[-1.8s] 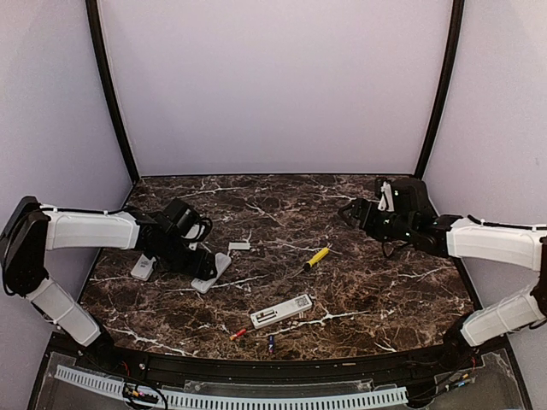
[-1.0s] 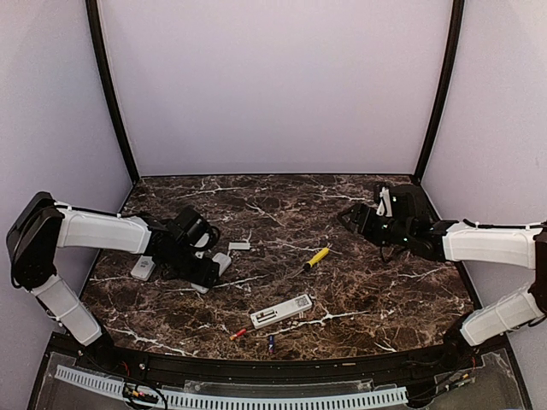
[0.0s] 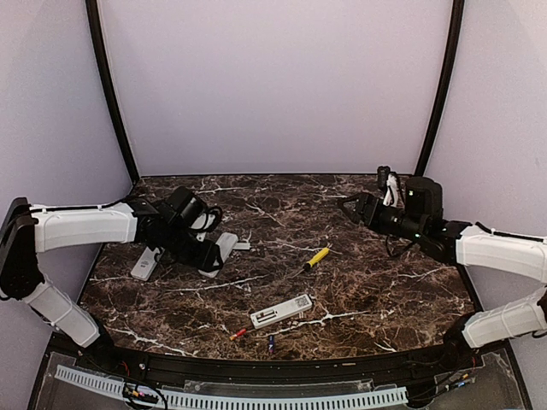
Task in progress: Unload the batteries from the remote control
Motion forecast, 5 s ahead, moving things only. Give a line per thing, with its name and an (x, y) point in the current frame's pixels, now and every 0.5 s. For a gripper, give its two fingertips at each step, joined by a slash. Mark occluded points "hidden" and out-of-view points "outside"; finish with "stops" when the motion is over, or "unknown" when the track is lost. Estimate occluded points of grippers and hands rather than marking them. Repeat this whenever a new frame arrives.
white remote control: (219, 255) (236, 247) (251, 243) (251, 252) (252, 252) (251, 244) (248, 236) (251, 236) (258, 236) (277, 215) (280, 207)
white battery cover: (213, 263) (227, 257) (239, 255) (238, 264) (239, 264) (238, 255) (237, 246) (240, 244) (246, 244) (262, 221) (264, 213)
robot's left gripper: (206, 262)/(222, 267) (236, 240)/(242, 245) (242, 255)/(238, 256) (243, 268)/(237, 268) (243, 268)/(234, 265) (241, 258)/(241, 264) (235, 237)/(244, 254) (236, 236)/(246, 254) (234, 234)/(249, 260) (222, 216)/(240, 226) (232, 218)/(243, 218)
robot's right gripper: (338, 203)/(356, 211) (315, 188)/(320, 178) (286, 241)/(279, 209) (273, 247)/(264, 223) (271, 248)/(264, 236) (284, 250)/(277, 224) (274, 223)/(284, 221) (259, 229)/(269, 232) (261, 229)/(264, 230) (292, 203)/(294, 204) (294, 201)/(294, 201)

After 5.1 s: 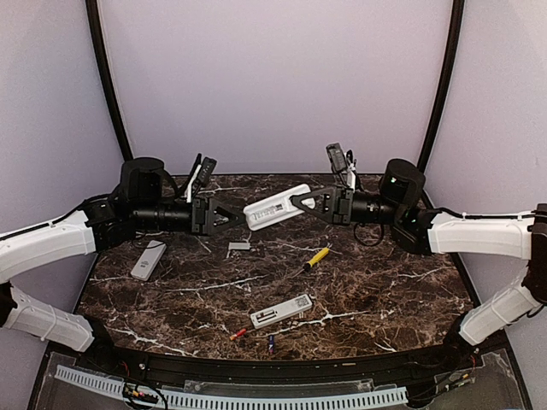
white remote control: (279, 207) (276, 210) (275, 210) (274, 210) (272, 211) (269, 214) (269, 214) (268, 214) (267, 215) (266, 219) (268, 221)
white battery cover: (262, 213) (261, 216) (259, 216) (258, 216) (257, 217) (255, 220) (254, 221) (254, 221) (253, 223) (253, 226) (255, 228)
robot's left gripper: (235, 219)/(244, 218) (240, 220)/(246, 218) (243, 223)/(247, 222) (244, 224)/(247, 223) (243, 228)/(246, 227) (242, 231)/(245, 229) (243, 232)/(246, 230) (243, 232)/(246, 231) (242, 233)/(245, 231) (241, 230)/(246, 228) (240, 226)/(247, 221)
robot's right gripper: (293, 202)/(293, 201) (290, 206)/(290, 205) (289, 205)/(289, 204) (287, 205)/(287, 204) (284, 208)/(285, 206) (280, 211)/(281, 208) (280, 211)/(281, 209) (278, 211)/(280, 208) (276, 210)/(278, 208) (274, 214)/(277, 212) (275, 217)/(278, 215)

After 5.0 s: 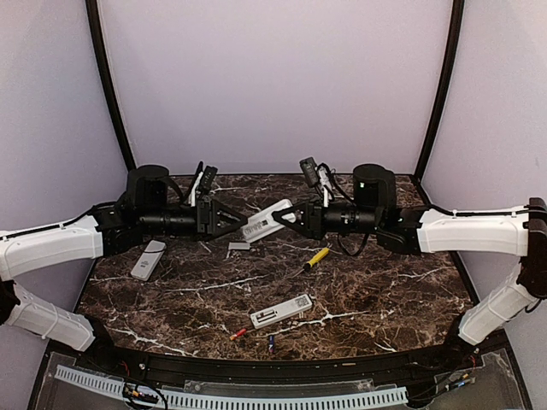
robot's left gripper: (240, 225)/(247, 221) (243, 231)/(250, 225) (244, 233)/(252, 226) (244, 234)/(252, 227) (245, 235)/(251, 230) (247, 235)/(253, 230) (241, 233)/(250, 230) (244, 228)/(251, 223) (246, 229)/(252, 223) stops

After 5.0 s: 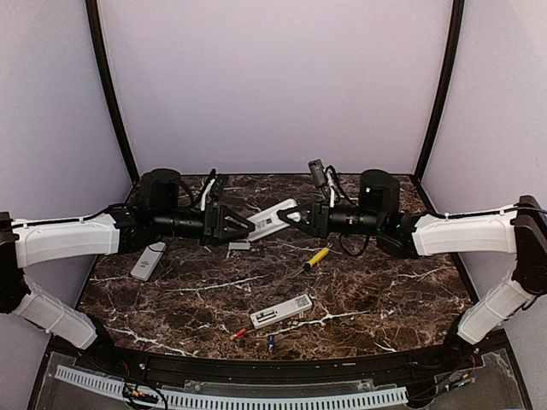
white remote control: (272, 220) (269, 223) (268, 225) (268, 225) (268, 227) (268, 226) (268, 225) (268, 225) (267, 226) (266, 227) (262, 229)
white battery cover: (259, 226) (256, 230) (256, 232) (256, 232) (255, 234) (255, 233) (255, 232) (255, 232) (254, 233) (253, 234) (243, 268)

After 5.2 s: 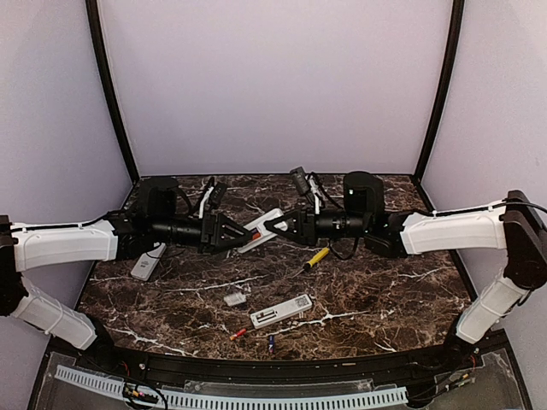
white remote control: (260, 231) (265, 234) (270, 238) (265, 254) (255, 270) (264, 270) (284, 264) (273, 271) (259, 277) (248, 281) (248, 281)
white battery cover: (235, 299) (202, 309) (171, 291) (158, 283) stops
red battery: (238, 334) (243, 339) (248, 343) stops
robot's left gripper: (246, 240)/(250, 235) (244, 239)/(250, 234) (195, 206)/(207, 198) (151, 185)/(169, 183) (146, 183)/(166, 183) (149, 185)/(168, 185) (151, 187)/(170, 187) (151, 188)/(170, 188) (170, 195)/(185, 194) (213, 241)/(225, 238) (237, 256)/(250, 254)
robot's right gripper: (267, 227)/(269, 225) (267, 225)/(269, 224) (282, 228)/(285, 228) (268, 255)/(271, 255) (259, 264)/(262, 264) (259, 260)/(270, 261) (278, 242)/(298, 243) (281, 255)/(291, 255) (253, 260)/(264, 259) (262, 259)/(280, 254) (281, 250)/(307, 248)

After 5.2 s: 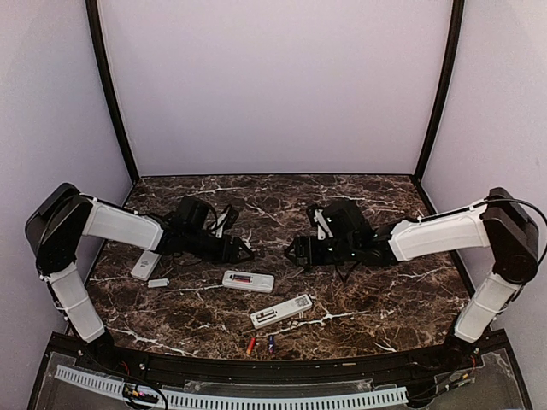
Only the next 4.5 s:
yellow-handled screwdriver: (313, 261) (313, 261) (313, 261) (313, 261) (313, 261) (313, 261) (313, 262) (313, 264) (297, 217) (280, 196)
robot's left gripper: (240, 258)/(254, 257) (237, 270)/(252, 271) (235, 286)/(249, 287) (240, 286)/(255, 286) (209, 212)/(227, 212) (169, 178)/(191, 179) (167, 180)/(190, 182) (168, 181)/(191, 184) (197, 185)/(212, 189) (260, 198)/(263, 200)
robot's right gripper: (286, 253)/(311, 252) (289, 250)/(313, 251) (293, 251)/(317, 252) (301, 251)/(323, 254) (300, 252)/(322, 255) (309, 251)/(330, 255) (307, 249)/(326, 251) (311, 251)/(315, 251) (291, 204)/(295, 205) (271, 174)/(273, 173)

